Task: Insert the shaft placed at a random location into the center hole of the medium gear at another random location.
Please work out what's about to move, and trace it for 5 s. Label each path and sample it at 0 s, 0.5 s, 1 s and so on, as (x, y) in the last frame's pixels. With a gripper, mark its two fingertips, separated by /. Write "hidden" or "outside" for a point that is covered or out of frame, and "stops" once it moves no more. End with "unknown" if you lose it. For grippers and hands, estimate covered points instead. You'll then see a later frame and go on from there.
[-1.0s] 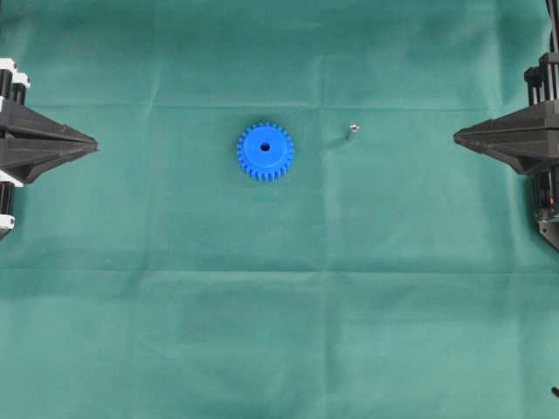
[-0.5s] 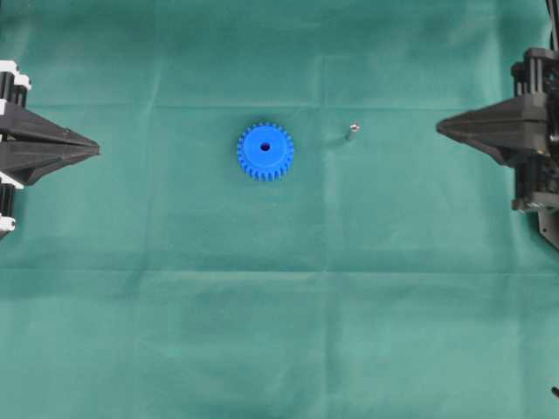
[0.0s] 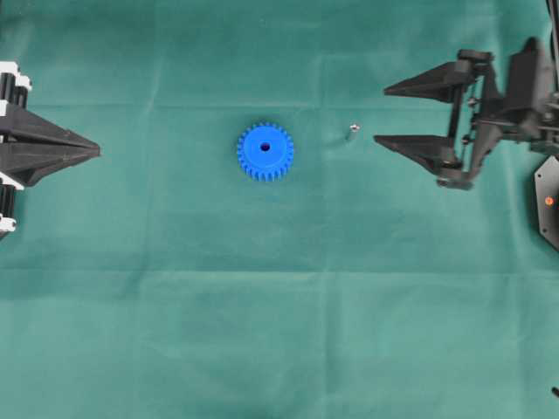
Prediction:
small metal shaft: (352, 132) (352, 132) (352, 132) (351, 131) (353, 126) (356, 118) (346, 113) (292, 125) (266, 126) (263, 132) (262, 135)
robot's right gripper: (372, 138)/(381, 85) (347, 142)/(360, 98) (342, 145)/(353, 106) (345, 130)/(347, 123) (345, 125)/(347, 118) (351, 113)/(353, 106) (338, 111)/(340, 104) (283, 123)/(284, 115) (256, 124)/(257, 116) (251, 128)/(253, 120) (252, 135)/(253, 127)

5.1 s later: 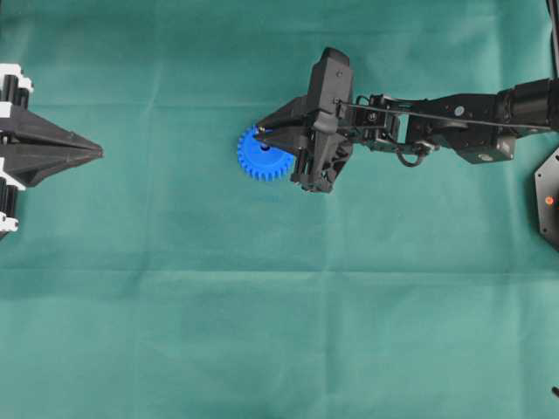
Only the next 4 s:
small metal shaft: (261, 136) (261, 134) (261, 132) (263, 140) (265, 145) stops
robot's right gripper: (251, 134)/(253, 127) (252, 133)/(253, 125) (251, 129)/(252, 122) (252, 138)/(254, 131) (256, 146)/(258, 139) (256, 145)/(257, 138) (252, 169)/(260, 123) (253, 151)/(261, 102) (280, 152)/(288, 104)

